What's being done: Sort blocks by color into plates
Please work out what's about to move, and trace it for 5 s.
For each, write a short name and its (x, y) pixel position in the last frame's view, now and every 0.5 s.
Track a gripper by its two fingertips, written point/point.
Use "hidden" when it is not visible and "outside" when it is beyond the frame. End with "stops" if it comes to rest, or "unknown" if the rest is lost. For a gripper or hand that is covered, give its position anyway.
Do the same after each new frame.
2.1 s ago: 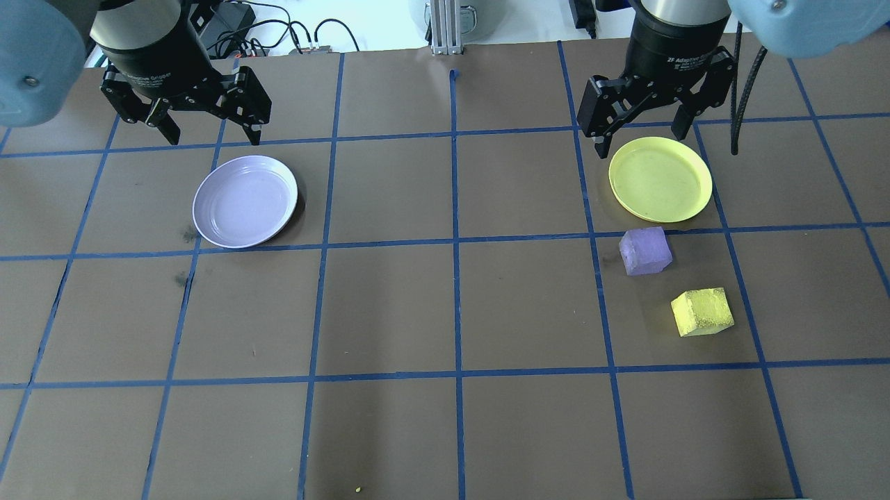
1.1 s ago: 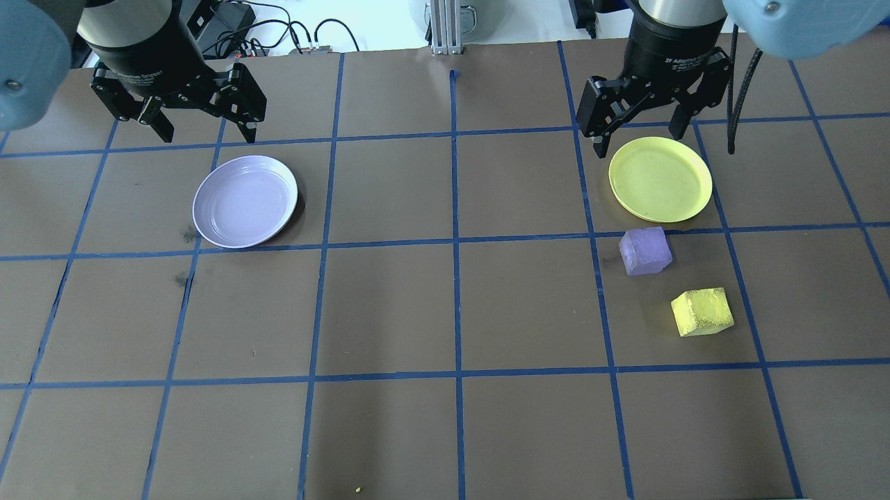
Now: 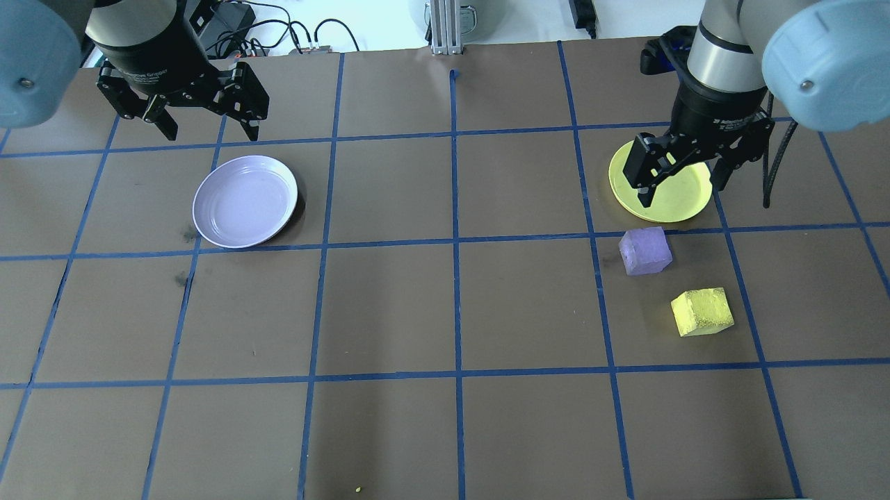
yellow block: (702, 312) (702, 312) (702, 312) (708, 304) (717, 287) (707, 201) (672, 172) (666, 171) (665, 172) hidden hidden
left gripper: (172, 138)/(254, 139) (167, 135)/(250, 136) (167, 135)/(250, 136) (169, 135)/(252, 137) (170, 136)/(253, 137) (170, 135)/(253, 135) (159, 135)/(241, 134) stops
right gripper: (645, 206)/(718, 190) (706, 321)/(769, 307) (694, 321)/(752, 308) (697, 311)/(746, 300) (707, 293)/(748, 281) (695, 207)/(735, 194) (659, 178)/(698, 166) (648, 182)/(693, 170) (634, 212)/(688, 201) (628, 244)/(681, 233) (627, 249)/(681, 237)

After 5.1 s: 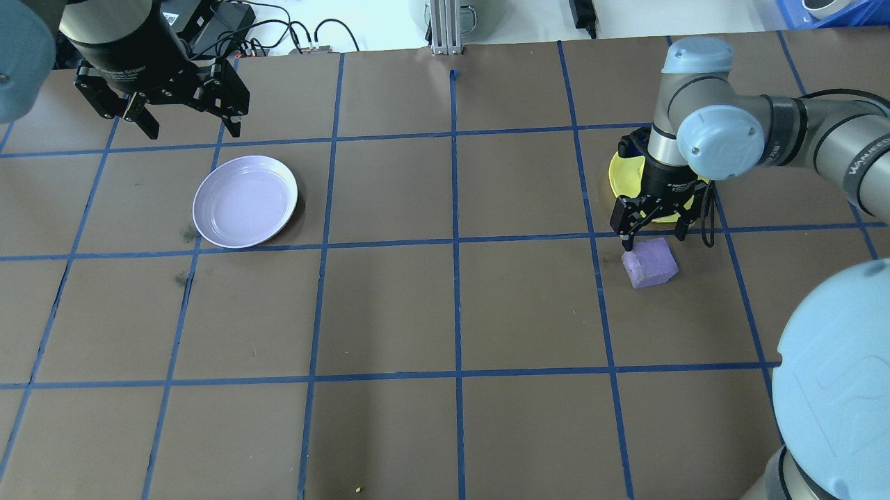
purple block: (649, 262) (647, 261) (614, 254) (501, 257) (414, 271) (384, 270) stops
left gripper: (153, 138)/(235, 136) (153, 138)/(235, 136) (152, 138)/(234, 136) (151, 137)/(234, 135) (150, 138)/(234, 136) (155, 140)/(237, 138) (175, 148)/(254, 145) (205, 158)/(280, 145) (282, 174)/(348, 148) (324, 200)/(383, 169) (329, 219)/(385, 187)
right gripper: (627, 250)/(681, 239) (627, 271)/(674, 259) (595, 261)/(639, 250) (482, 261)/(524, 257) (392, 273)/(437, 273) (385, 258)/(438, 257) (465, 209)/(528, 211) (536, 191)/(607, 195) (581, 193)/(662, 200) (592, 196)/(678, 202) (594, 196)/(680, 201)

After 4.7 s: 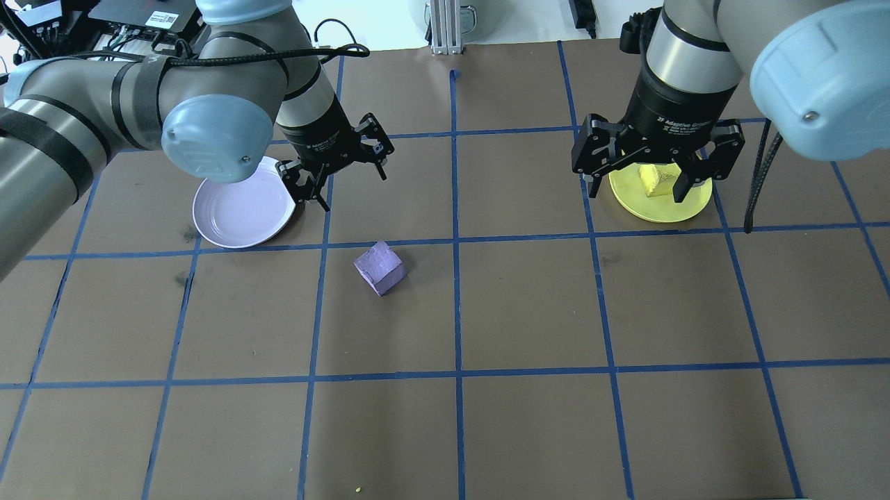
purple block: (380, 268) (380, 268) (380, 268) (380, 268) (380, 268) (380, 268) (377, 265) (347, 243) (273, 204) (227, 191) (226, 191)
left gripper: (327, 210)/(385, 178) (332, 224)/(386, 191) (341, 240)/(391, 205) (348, 253)/(394, 217) (356, 276)/(401, 244) (357, 285)/(402, 255) (357, 279)/(397, 256) (328, 252)/(367, 236) (251, 210)/(292, 203) (203, 193)/(244, 191) (201, 192)/(239, 193)

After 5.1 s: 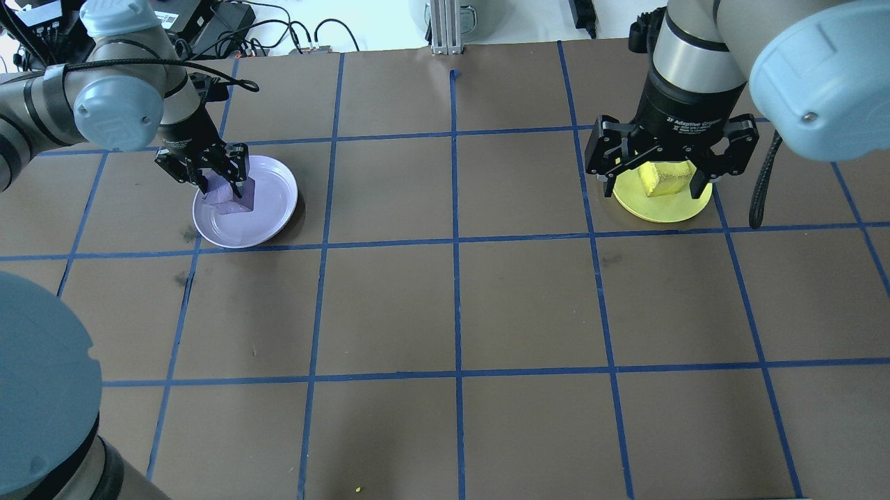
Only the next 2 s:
left gripper: (204, 192)/(241, 193) (193, 180)/(249, 179) (189, 164)/(254, 157) (192, 161)/(268, 147) (192, 161)/(273, 147)
right gripper: (608, 196)/(695, 197) (606, 190)/(692, 192) (605, 185)/(691, 187) (612, 171)/(697, 173) (635, 148)/(720, 152)

